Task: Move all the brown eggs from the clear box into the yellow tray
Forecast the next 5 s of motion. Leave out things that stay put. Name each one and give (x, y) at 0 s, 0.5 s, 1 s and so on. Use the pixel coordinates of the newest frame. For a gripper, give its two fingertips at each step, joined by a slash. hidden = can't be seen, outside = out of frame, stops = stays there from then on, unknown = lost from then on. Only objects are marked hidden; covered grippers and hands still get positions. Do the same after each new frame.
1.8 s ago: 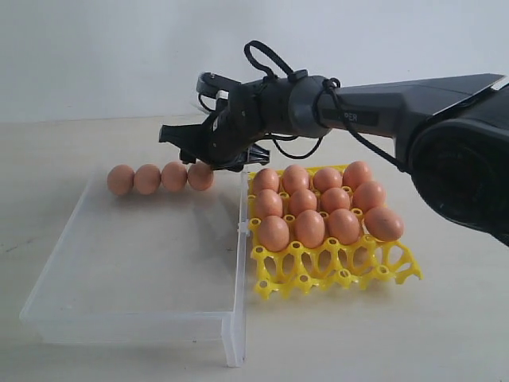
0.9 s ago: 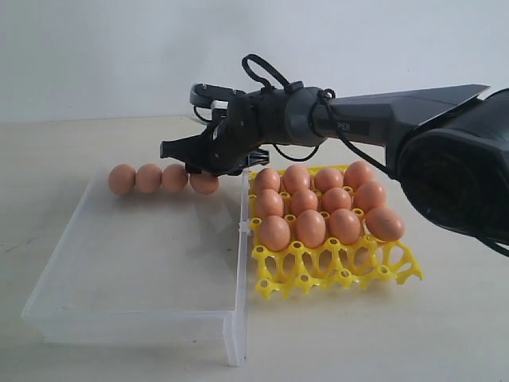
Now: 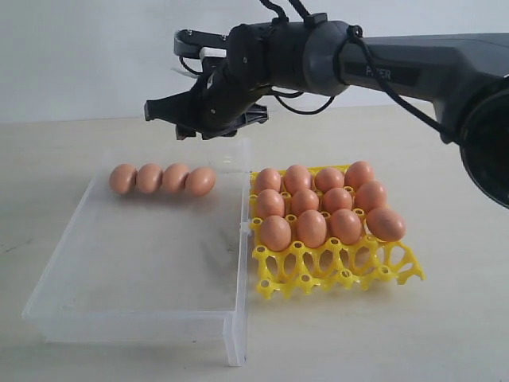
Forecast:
brown egg: (201, 181) (199, 183) (197, 183) (196, 182) (191, 146) (188, 124) hidden (284, 261) hidden hidden hidden
robot's right gripper: (177, 133)/(205, 134) (182, 175)/(216, 179) (181, 174)/(214, 180) (185, 178)/(214, 183) (175, 119)/(208, 123) (211, 147)/(248, 138) (277, 215)/(313, 200) (280, 254)/(313, 238) (266, 250)/(299, 236) (266, 253)/(299, 239) (263, 245)/(296, 232)

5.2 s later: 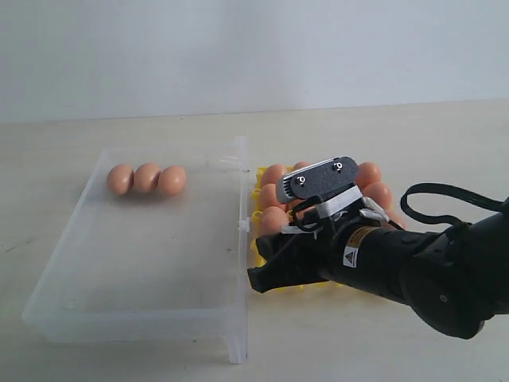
brown egg: (172, 181) (172, 181) (172, 181) (172, 181) (172, 181) (172, 181) (172, 181) (172, 181) (172, 184) (173, 185) (163, 171)
robot's right gripper: (259, 247)/(292, 231) (260, 259)/(291, 242) (259, 256)/(290, 239) (257, 250)/(293, 233) (254, 248)/(293, 231) (238, 179)/(240, 178) (154, 153)/(186, 151) (158, 169)/(192, 176) (160, 175)/(192, 183) (161, 177)/(190, 184) (155, 150)/(187, 154)

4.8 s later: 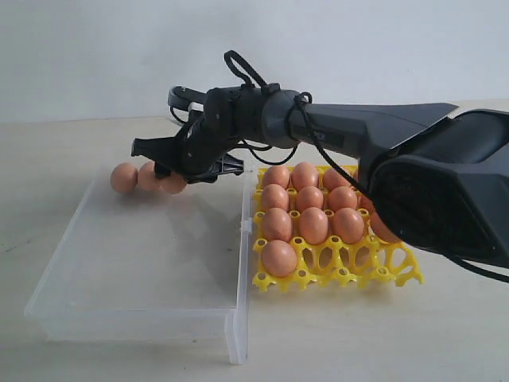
brown egg: (172, 181) (151, 157) hidden hidden hidden hidden hidden hidden (320, 255) stops
robot's right gripper: (159, 170)/(190, 175) (133, 141)/(167, 143) (110, 150)/(148, 145) (159, 175)/(198, 163) (270, 229)/(305, 216) (294, 232)/(329, 223) (295, 245)/(330, 236) (294, 243)/(328, 231) (291, 242)/(330, 229) (275, 196)/(308, 188) (172, 112)/(213, 114)

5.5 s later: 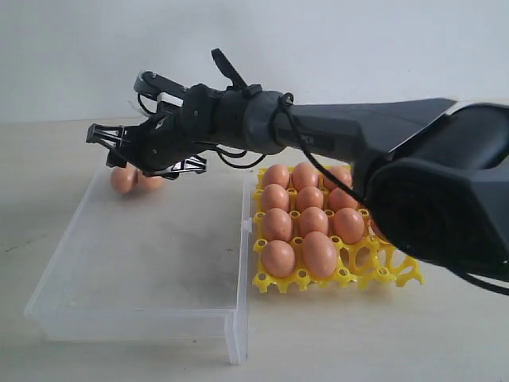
brown egg: (151, 176) (151, 176) (148, 180) (145, 185) (146, 168) (154, 118) hidden hidden hidden hidden hidden
robot's right gripper: (109, 158)/(146, 168) (113, 164)/(149, 173) (142, 151)/(175, 159) (137, 159)/(169, 169) (129, 174)/(156, 184) (116, 110)/(149, 112) (174, 111)/(210, 100) (309, 189)/(346, 178) (336, 194)/(375, 186) (332, 211)/(368, 208) (326, 221)/(362, 220)

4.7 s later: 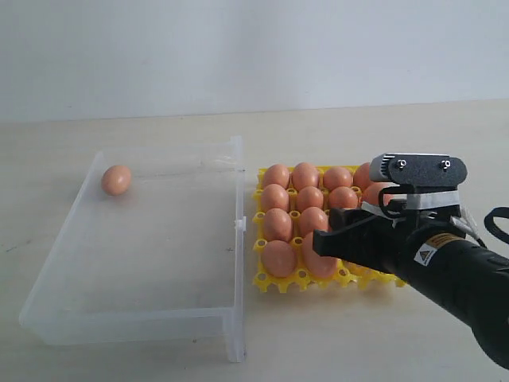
robot's right gripper: (330, 218)/(366, 217) (326, 221)/(361, 221) (334, 222)/(369, 225) (329, 215)/(363, 218) (326, 214)/(366, 217) (289, 195)/(306, 194) (236, 155)/(238, 155) (142, 163)/(174, 164) (112, 143)/(140, 159) (117, 150)/(144, 164) (101, 169)/(130, 183)

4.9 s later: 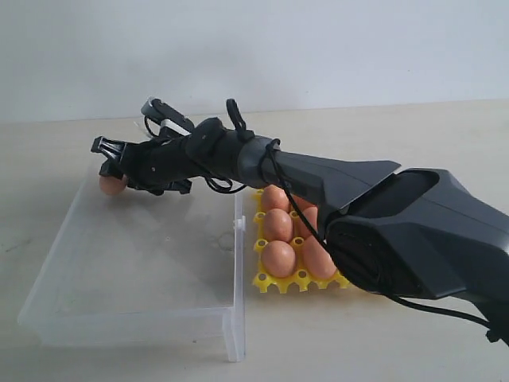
brown egg: (278, 259) (278, 259) (278, 259) (278, 259) (278, 259) (279, 259) (282, 259) (286, 259) stops
brown egg: (320, 257) (320, 257) (320, 257) (320, 257) (320, 257) (321, 257) (325, 257) (328, 257) stops
brown egg: hidden hidden (360, 257) (360, 257) (360, 257) (361, 257) (364, 257) (368, 257) (370, 257) hidden hidden
brown egg: (114, 181) (110, 181) (108, 181) (107, 181) (107, 181) (108, 183) (113, 187) (117, 190) stops
clear plastic box: (146, 248) (144, 248) (142, 248) (142, 248) (142, 248) (145, 250) (152, 253) (160, 256) (165, 258) stops
robot's right gripper: (104, 168)/(132, 181) (103, 169)/(127, 180) (114, 176)/(115, 177) (103, 156)/(139, 161) (117, 215)/(152, 212) (146, 250)/(180, 236) (191, 285)/(223, 266) (123, 160)/(162, 156) (107, 177)/(142, 183) (106, 189)/(139, 198) (110, 173)/(141, 184)

